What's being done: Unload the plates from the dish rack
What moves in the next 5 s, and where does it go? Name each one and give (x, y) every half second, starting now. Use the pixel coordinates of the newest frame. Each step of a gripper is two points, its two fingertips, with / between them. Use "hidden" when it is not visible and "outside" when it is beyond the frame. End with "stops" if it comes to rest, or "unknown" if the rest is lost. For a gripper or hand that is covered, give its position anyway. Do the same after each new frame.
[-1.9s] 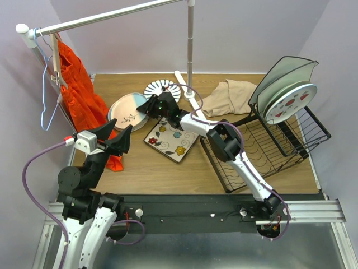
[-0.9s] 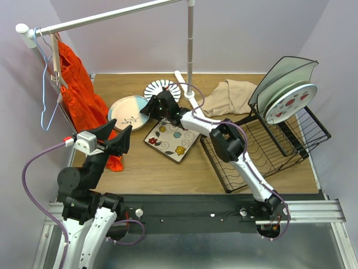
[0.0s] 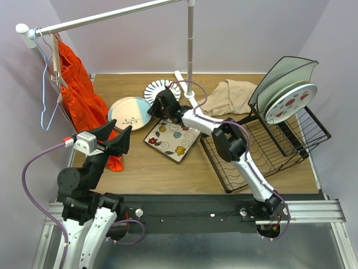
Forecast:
robot's left gripper: (116, 118)/(131, 124) (116, 118)/(131, 124) (116, 118)/(131, 124) (116, 118)/(131, 124) (116, 118)/(132, 124) (116, 118)/(132, 124) (116, 118)/(132, 124) (116, 118)/(132, 124) (117, 118)/(132, 124) (131, 111)/(145, 118) (143, 106)/(154, 113)
robot's right gripper: (147, 112)/(153, 114) (149, 110)/(150, 111) (147, 110)/(149, 111) (146, 109)/(148, 110) (147, 109)/(149, 110) (146, 108)/(148, 109) (146, 109)/(147, 109) (144, 107)/(145, 108) (157, 82)/(159, 82) (212, 64)/(229, 66) (260, 81)/(275, 91)

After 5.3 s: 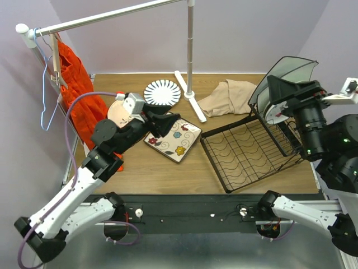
white watermelon-pattern plate: (291, 104) (291, 104) (291, 104) (291, 104) (293, 102) (293, 103) (296, 103) (298, 103) (298, 103) (298, 103) (296, 105)
robot's left gripper: (170, 105)/(179, 113) (228, 99)/(239, 106) (262, 101)/(272, 109) (276, 103)/(284, 109) (278, 102)/(286, 107) (275, 102)/(284, 108) (280, 103)/(289, 110) (280, 104)/(289, 112) (281, 103)/(292, 113) (287, 100)/(296, 109) (287, 100)/(294, 108)
robot's right gripper: (270, 74)/(283, 83) (312, 69)/(317, 77) (343, 85)/(342, 89) (342, 87)/(342, 90) (343, 88)/(343, 91) (342, 88)/(343, 91) (342, 88)/(344, 91) (343, 88)/(344, 91) (347, 89)/(347, 92) (352, 93)/(352, 94) (351, 93)/(351, 94)

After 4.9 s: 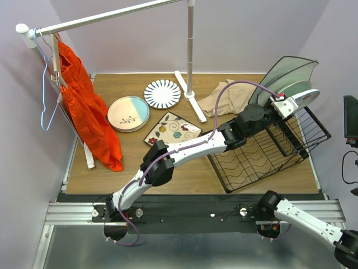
white watermelon-pattern plate: (296, 105) (296, 105) (296, 105) (299, 104) (305, 105) (307, 106) (295, 106) (232, 102) (180, 110) (176, 118) (181, 120)
robot's left gripper: (286, 99)/(294, 108) (287, 100)/(289, 103) (287, 101)/(289, 104) (288, 101)/(290, 103) (292, 96)/(294, 98) (302, 101)/(305, 104) (283, 97)/(287, 100) (199, 85)/(202, 86) (155, 105)/(157, 106) (163, 115)/(165, 116) (161, 111)/(167, 111)
robot's right gripper: (351, 93)/(351, 94) (351, 93)/(350, 94) (348, 92)/(349, 94) (349, 93)/(352, 93) (350, 93)/(353, 93) (356, 95)/(357, 95) (354, 99)/(354, 94) (279, 91)/(288, 85) (197, 114)/(209, 110) (196, 124)/(198, 123) (199, 124)/(199, 124)

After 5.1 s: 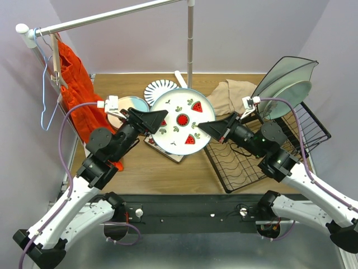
white watermelon-pattern plate: (182, 121) (174, 109) (161, 95) (159, 87) (162, 89) (164, 90) (165, 91) stops
robot's left gripper: (158, 111)/(166, 109) (138, 113)/(150, 109) (129, 116)/(145, 116) (130, 120)/(145, 122) (125, 120)/(140, 123) stops
robot's right gripper: (200, 122)/(200, 122) (194, 112)/(195, 112) (171, 96)/(172, 96) (165, 90)/(166, 91) (171, 93)/(172, 94) (173, 94)/(174, 95) (170, 95)/(172, 98) (169, 98)/(174, 103) (170, 99)/(175, 102) (174, 99)/(175, 100) (173, 100)/(177, 104)

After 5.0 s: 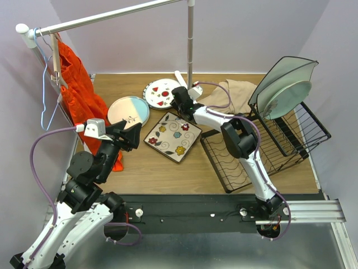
robot's left gripper: (126, 120)/(141, 122) (126, 120)/(141, 122) (126, 120)/(141, 122) (126, 120)/(141, 122) (126, 120)/(141, 122) (126, 120)/(141, 122) (143, 117)/(157, 124) (184, 102)/(195, 113) (245, 101)/(260, 112) (265, 100)/(278, 110) (273, 102)/(285, 111)
robot's right gripper: (173, 100)/(177, 103) (175, 102)/(177, 104) (176, 101)/(177, 102) (173, 99)/(178, 103) (174, 97)/(176, 99) (170, 91)/(174, 93) (201, 59)/(212, 60) (272, 61)/(287, 61) outside (356, 96)/outside outside

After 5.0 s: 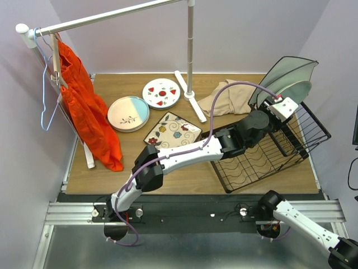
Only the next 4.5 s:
robot's left gripper: (273, 102)/(285, 111) (274, 98)/(285, 107) (276, 102)/(283, 109) (279, 106)/(280, 107) (284, 104)/(284, 104) (277, 92)/(289, 99) (271, 91)/(284, 97) (272, 92)/(283, 98) (274, 96)/(283, 102) (275, 96)/(283, 102)

